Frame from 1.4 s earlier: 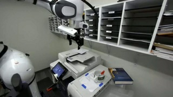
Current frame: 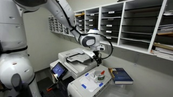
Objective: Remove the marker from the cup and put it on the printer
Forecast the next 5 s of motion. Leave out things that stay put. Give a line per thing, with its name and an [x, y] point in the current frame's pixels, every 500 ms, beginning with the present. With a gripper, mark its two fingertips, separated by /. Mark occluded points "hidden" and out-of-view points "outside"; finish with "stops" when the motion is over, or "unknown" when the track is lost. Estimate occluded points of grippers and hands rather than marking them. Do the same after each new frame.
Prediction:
marker with red cap: [100, 75] [100, 75] [100, 75] [100, 75] [100, 76] [100, 72] [97, 65] [87, 68] [82, 75] [85, 75] [87, 74]
gripper: [98, 66]/[92, 62] [101, 71]/[97, 68] [100, 73]/[98, 71] [101, 75]/[99, 73] [102, 75]/[100, 74] [101, 72]/[100, 71] [102, 62]/[100, 61] [90, 65]/[88, 65] [82, 75]/[80, 75] [87, 74]/[85, 74] [89, 72]/[88, 72]

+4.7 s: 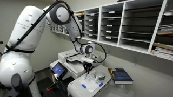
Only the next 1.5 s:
gripper: [88, 74]/[87, 73] [90, 71]/[89, 70] [95, 66]/[91, 65] [93, 62]/[88, 59]

